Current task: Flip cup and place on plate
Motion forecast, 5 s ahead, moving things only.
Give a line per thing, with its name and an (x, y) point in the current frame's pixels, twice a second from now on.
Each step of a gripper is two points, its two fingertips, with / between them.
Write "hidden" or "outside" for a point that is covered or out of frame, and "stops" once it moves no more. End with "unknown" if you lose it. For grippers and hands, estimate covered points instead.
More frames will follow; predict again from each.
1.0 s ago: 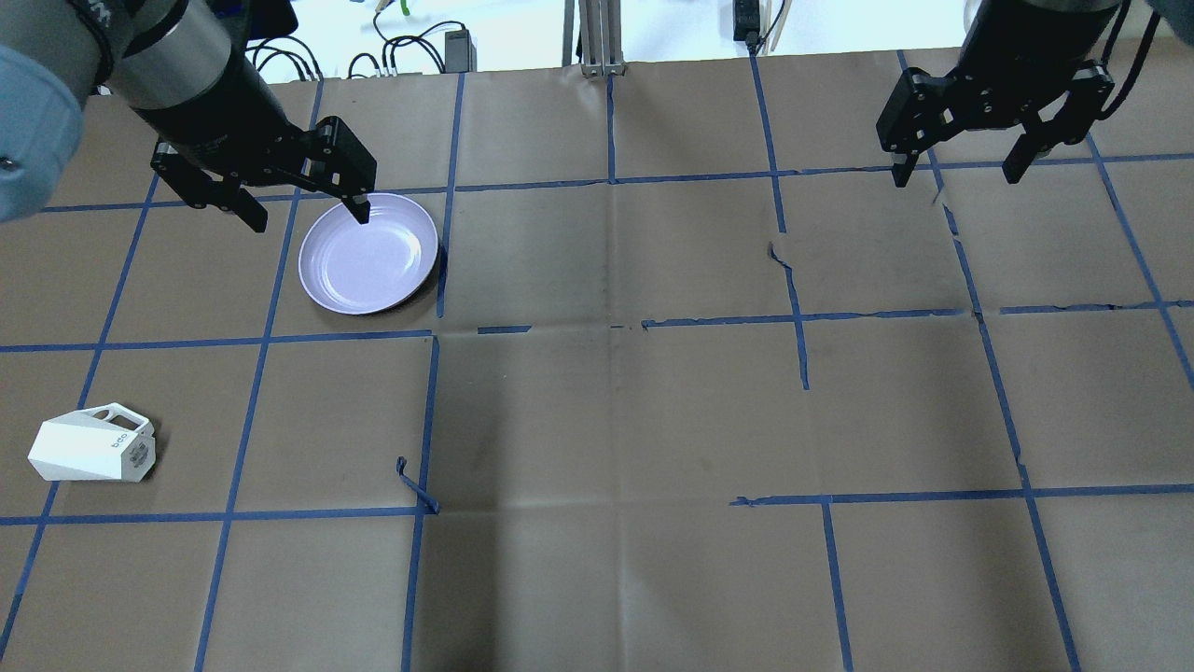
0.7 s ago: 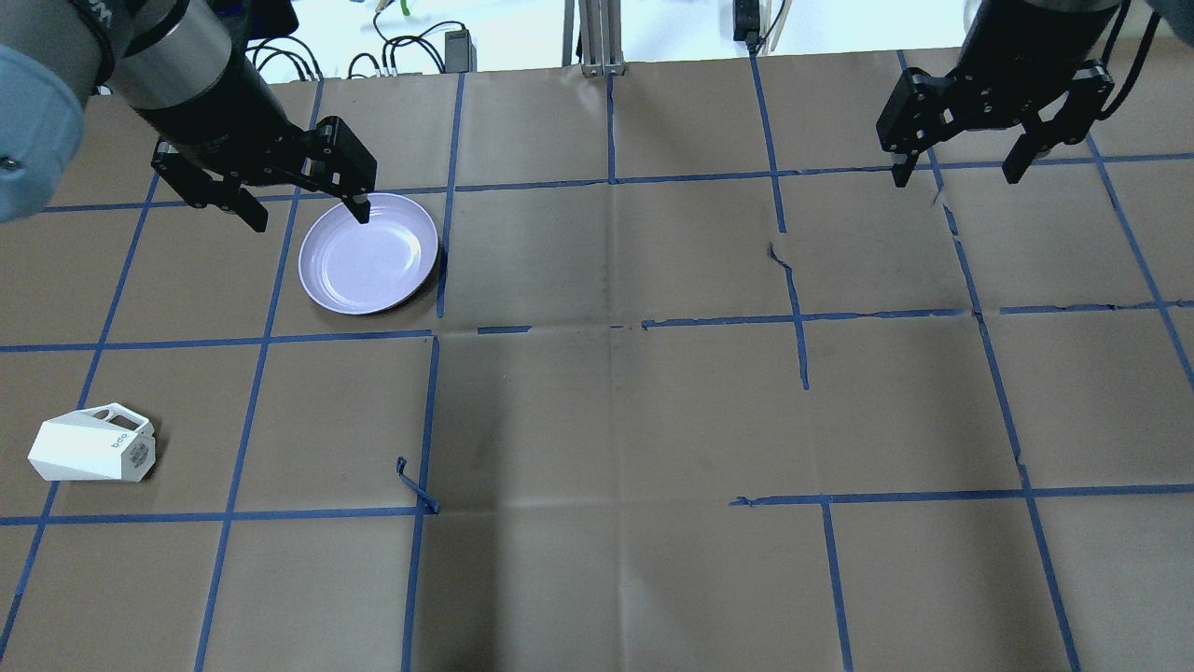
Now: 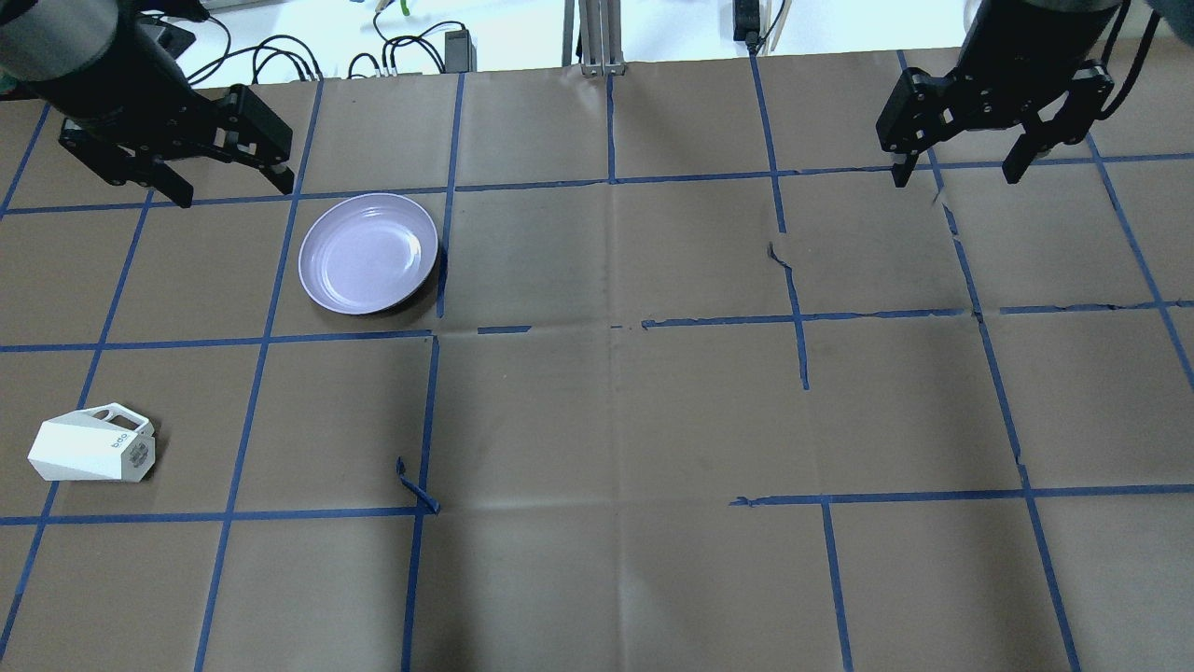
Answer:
white faceted cup: (93, 444) (93, 444) (93, 444) (93, 444) (93, 444) (93, 444) (93, 444) (93, 444) (92, 442) (88, 433) (75, 412)
robot's left gripper: (196, 198)/(289, 186) (46, 210)/(140, 193) outside outside outside outside (13, 458)/(10, 467) (45, 446)/(37, 451) (63, 447)/(54, 450) (70, 443)/(65, 444) (55, 415)/(54, 415)

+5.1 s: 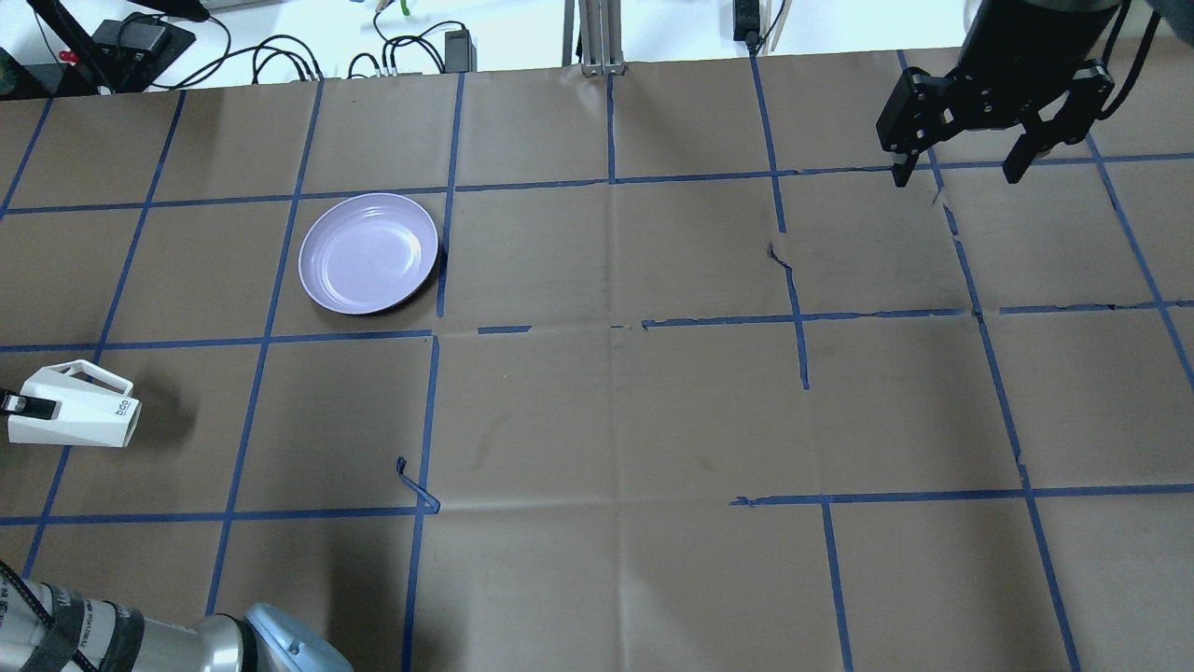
white faceted cup: (73, 407) (97, 344) (179, 278) (249, 247) (310, 226) (342, 234) (352, 256) stops
robot's left gripper: (54, 409)/(53, 409) (81, 343)/(81, 343) (176, 271)/(177, 271) (271, 235)/(274, 235) (330, 218)/(332, 218) (363, 228)/(366, 229) (371, 252)/(373, 253) (353, 240)/(384, 252) (316, 216)/(383, 231) (291, 211)/(373, 222) (286, 222)/(375, 224)

